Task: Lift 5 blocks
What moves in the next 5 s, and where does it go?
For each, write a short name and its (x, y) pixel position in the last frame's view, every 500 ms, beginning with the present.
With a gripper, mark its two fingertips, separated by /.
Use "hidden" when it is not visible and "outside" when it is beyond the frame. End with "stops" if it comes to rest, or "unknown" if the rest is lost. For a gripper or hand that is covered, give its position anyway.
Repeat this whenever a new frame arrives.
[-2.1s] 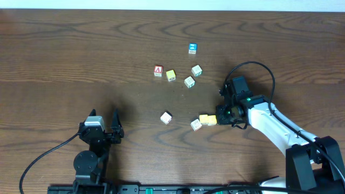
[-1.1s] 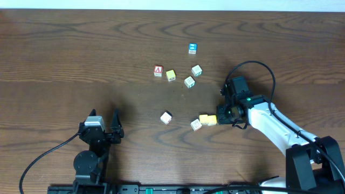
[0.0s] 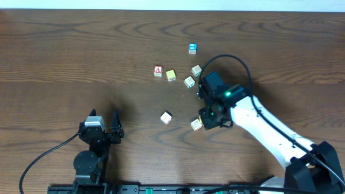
robot's right gripper: (210, 121)/(210, 121) (211, 130)/(211, 130) (202, 131)/(204, 130) (200, 130)/(203, 129) (195, 135)/(197, 133) (191, 132)/(194, 131) (192, 131)/(195, 129) (192, 130)/(195, 129) (187, 135)/(191, 132) (167, 132)/(180, 120) (162, 132)/(174, 117)

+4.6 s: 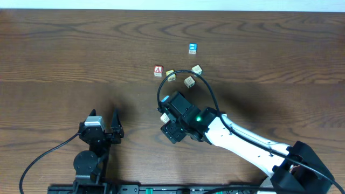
robot's right gripper: (165, 132)/(179, 119) (162, 132)/(174, 118) (154, 120)/(164, 108) (161, 122)/(168, 113) (163, 122)/(169, 115) (165, 123)/(169, 117) (164, 123)/(170, 117) (164, 126)/(168, 121) (164, 125)/(170, 117) (162, 122)/(168, 115) (164, 120)/(168, 116)

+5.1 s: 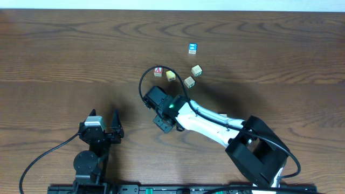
robot's right gripper: (165, 121)/(169, 116) (173, 121)/(178, 118) (178, 120)/(184, 118) (183, 122)/(189, 121) (183, 122)/(189, 121) (182, 122)/(190, 121) (182, 122)/(189, 121) (188, 123)/(188, 123) (179, 132)/(179, 132) (184, 136)/(186, 135) (186, 135)/(188, 134)

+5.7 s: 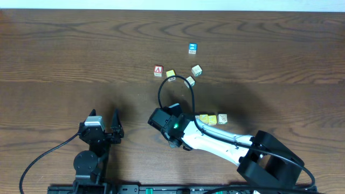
robot's left gripper: (95, 110)/(115, 110) (95, 110)/(115, 110) (95, 110)/(115, 110) (95, 110)/(115, 110) (95, 110)/(115, 110) (95, 110)/(115, 110) (95, 110)/(115, 110) (95, 110)/(115, 110) (95, 110)/(115, 110) (95, 110)/(115, 110) (95, 102)/(116, 102)
robot's right gripper: (181, 133)/(183, 132) (180, 129)/(183, 128) (179, 122)/(179, 122) (191, 138)/(191, 138) (192, 140)/(192, 140) (192, 142)/(192, 142) (186, 137)/(187, 137) (190, 134)/(190, 134) (189, 131)/(190, 131) (190, 127)/(190, 127) (190, 125)/(190, 125)

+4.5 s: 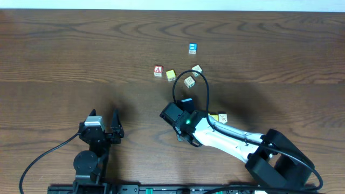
robot's left gripper: (95, 110)/(115, 110) (95, 102)/(116, 102) (116, 92)/(134, 96) (129, 98)/(140, 101) (144, 105)/(145, 105) (141, 105)/(142, 105) (142, 105)/(143, 105) (152, 108)/(153, 108) (160, 113)/(161, 113) stops
robot's right gripper: (190, 127)/(190, 127) (190, 125)/(190, 125) (234, 111)/(234, 111) (259, 105)/(259, 105) (253, 121)/(253, 121) (266, 115)/(266, 115) (262, 115)/(262, 115) (247, 118)/(247, 118) (234, 119)/(234, 119) (231, 118)/(231, 118) (230, 116)/(230, 116)

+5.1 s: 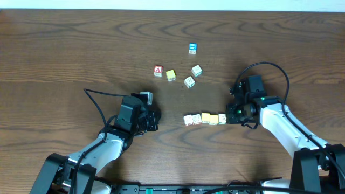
white block with red marks: (188, 120) (187, 120) (187, 120) (186, 120) (185, 120) (182, 120) (180, 120) stops
white patterned block: (197, 119) (195, 120) (195, 120) (194, 120) (193, 120) (190, 121) stops
yellow block: (205, 118) (204, 119) (203, 119) (202, 119) (201, 119) (198, 120) (197, 120) stops
yellow block: (213, 120) (212, 120) (211, 120) (211, 120) (209, 120) (206, 121) stops
white block with green marks: (222, 119) (219, 119) (218, 119) (218, 119) (217, 119) (214, 120) (213, 120) (212, 121) (212, 121) hidden hidden
robot's right gripper: (229, 116)/(229, 116) (226, 116)/(226, 116) (226, 118)/(226, 118) (225, 118)/(225, 118) (224, 119)/(224, 119) (219, 120)/(219, 120) (217, 120)/(217, 120) (223, 120)/(223, 120) (223, 125)/(223, 125) (214, 136)/(214, 136) (209, 134)/(209, 134)

